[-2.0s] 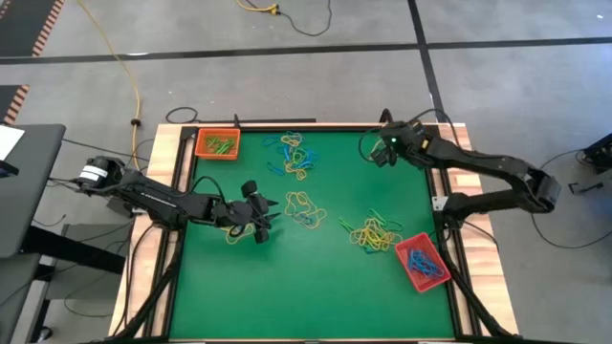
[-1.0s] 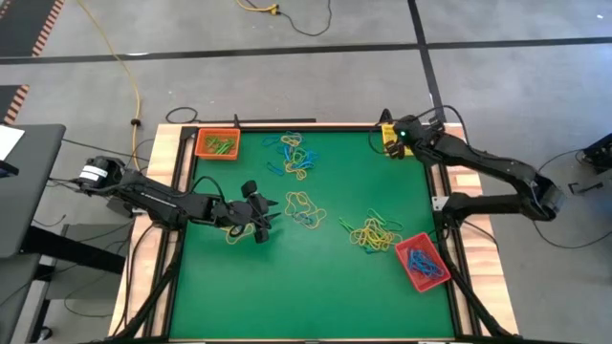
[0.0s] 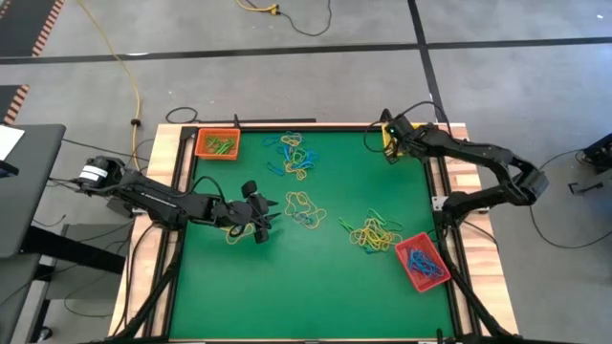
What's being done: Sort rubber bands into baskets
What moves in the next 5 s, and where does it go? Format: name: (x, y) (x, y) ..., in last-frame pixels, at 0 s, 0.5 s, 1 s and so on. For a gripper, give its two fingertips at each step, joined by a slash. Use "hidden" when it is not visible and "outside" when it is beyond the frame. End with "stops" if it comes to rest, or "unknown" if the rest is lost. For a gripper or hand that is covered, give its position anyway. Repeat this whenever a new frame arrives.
robot's left gripper: (278, 204)/(280, 213) (278, 205)/(280, 213) (278, 204)/(280, 213) (277, 202)/(280, 211) (282, 200)/(285, 208) (285, 195)/(287, 202) (291, 189)/(294, 196) (290, 192)/(293, 198) (291, 195)/(292, 196) (300, 194)/(300, 194) (309, 193)/(309, 193)
robot's right gripper: (405, 142)/(407, 140) (399, 143)/(407, 138) (372, 165)/(378, 159) (341, 198)/(344, 188) (339, 221)/(339, 210) (336, 225)/(336, 215) (337, 226)/(337, 215) (336, 226)/(337, 215) (336, 227)/(336, 216) (338, 227)/(338, 217) (332, 221)/(333, 211)

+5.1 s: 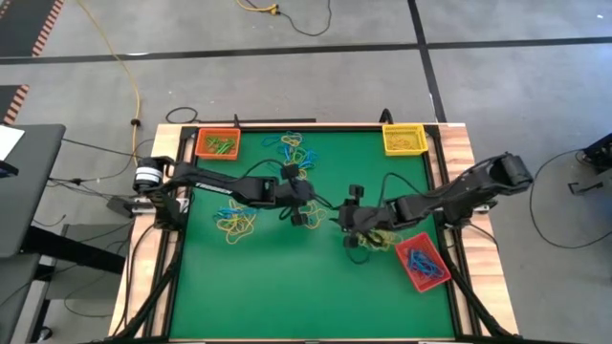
yellow rubber band: (308, 200) (310, 198) (311, 198) (311, 198) (313, 197) (327, 190) (361, 166) (394, 142) (399, 145) (395, 145) hidden
robot's left gripper: (310, 192)/(310, 192) (310, 187)/(310, 187) (308, 188)/(308, 188) (309, 188)/(309, 188) (304, 189)/(304, 189) (292, 184)/(294, 191) (295, 198)/(297, 208) (294, 221)/(295, 230) (294, 229)/(295, 238) stops
robot's right gripper: (330, 218)/(331, 208) (319, 207)/(321, 198) (311, 203)/(313, 195) (310, 203)/(312, 197) (313, 200)/(313, 199) (327, 181)/(327, 181) (366, 147)/(366, 147) (401, 120)/(401, 120) (400, 131)/(401, 130) (396, 143)/(400, 141) (391, 142)/(401, 137)

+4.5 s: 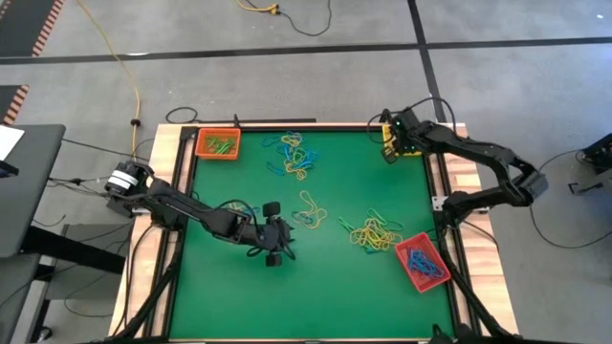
blue rubber band: (304, 219) (304, 219) (304, 219) (304, 219) (304, 219) (304, 219) (304, 219) (304, 219) (304, 219) (305, 218) (317, 219)
robot's left gripper: (293, 230)/(294, 239) (292, 228)/(293, 237) (293, 218)/(294, 227) (293, 212)/(294, 221) (298, 215)/(299, 224) stops
robot's right gripper: (396, 143)/(400, 141) (391, 142)/(401, 137) (363, 169)/(368, 161) (342, 203)/(344, 192) (339, 221)/(340, 210) (315, 222)/(316, 211) (312, 222)/(313, 212) (307, 222)/(308, 213) (306, 221)/(307, 216) (306, 219)/(306, 217) (316, 217)/(316, 216)

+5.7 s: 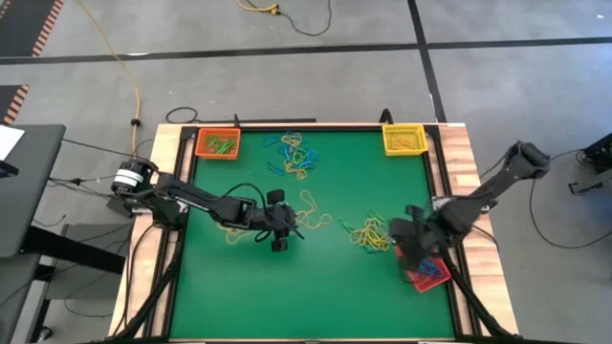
blue rubber band: (389, 235) (414, 256) (416, 259) (416, 260) (417, 261) (417, 261) hidden (417, 261) stops
robot's left gripper: (296, 217)/(297, 225) (297, 216)/(298, 225) (299, 216)/(300, 225) (298, 216)/(299, 225) (294, 213)/(294, 222) (273, 204)/(275, 212) (254, 207)/(257, 215) (248, 209)/(250, 216) (253, 211)/(253, 211) (275, 214)/(275, 214) (293, 234)/(293, 234)
robot's right gripper: (394, 243)/(394, 242) (429, 259)/(429, 258) (437, 266)/(438, 265) (436, 268)/(440, 262) (425, 265)/(431, 253) (388, 240)/(393, 227) (360, 232)/(364, 217) (349, 237)/(353, 223) (347, 237)/(351, 224) (328, 232)/(331, 218) (304, 228)/(307, 213)

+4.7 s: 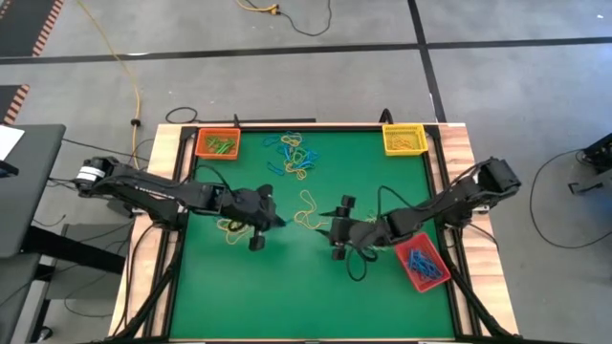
blue rubber band: (285, 225) (292, 231) (299, 237) (319, 239) (343, 241) (371, 245) (413, 256) stops
robot's left gripper: (285, 224)/(285, 224) (295, 239)/(295, 239) (297, 239)/(297, 239) (297, 236)/(297, 237) (298, 222)/(296, 235) (296, 217)/(295, 232) (296, 215)/(295, 231) (296, 214)/(296, 229) (296, 214)/(296, 230) (292, 214)/(292, 230) (281, 206)/(283, 220)
robot's right gripper: (316, 228)/(319, 213) (298, 234)/(299, 219) (299, 235)/(299, 230) (302, 234)/(302, 234) (322, 234)/(322, 234) (374, 244)/(374, 244) (420, 257)/(421, 257) (430, 264)/(431, 260) (427, 266)/(432, 256) (408, 252)/(413, 240) (381, 236)/(385, 223)

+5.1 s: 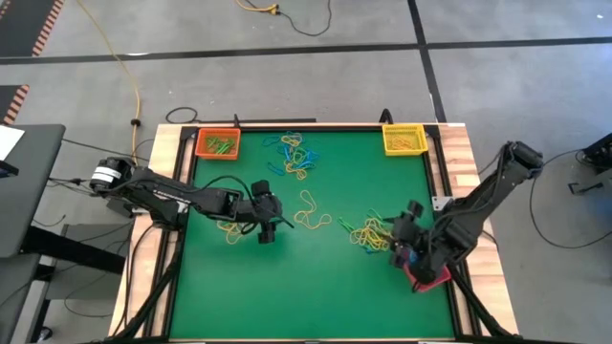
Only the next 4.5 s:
robot's left gripper: (281, 205)/(283, 219) (277, 195)/(281, 209) (289, 202)/(291, 217) (269, 201)/(274, 215) (244, 207)/(251, 219) (235, 210)/(240, 217) (235, 209)/(240, 215) (238, 211)/(240, 215) (239, 211)/(242, 216) (244, 209)/(244, 209)
robot's right gripper: (377, 232)/(382, 219) (373, 212)/(381, 200) (365, 225)/(370, 213) (356, 226)/(361, 213) stops

